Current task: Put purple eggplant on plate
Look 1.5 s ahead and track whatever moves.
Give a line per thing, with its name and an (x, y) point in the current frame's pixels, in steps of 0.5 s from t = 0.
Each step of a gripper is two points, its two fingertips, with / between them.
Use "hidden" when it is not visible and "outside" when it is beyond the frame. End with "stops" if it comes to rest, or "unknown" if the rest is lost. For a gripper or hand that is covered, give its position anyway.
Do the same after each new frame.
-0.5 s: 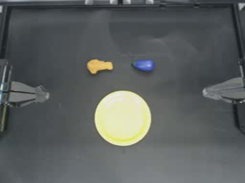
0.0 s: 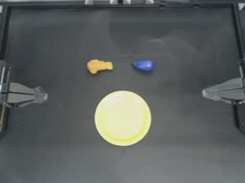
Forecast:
left gripper: (47, 95)/(47, 99) (48, 84)/(46, 111) (49, 83)/(46, 113) (52, 81)/(50, 110)
right gripper: (203, 91)/(203, 95) (199, 79)/(202, 108) (193, 50)/(191, 77) (172, 43)/(169, 68)

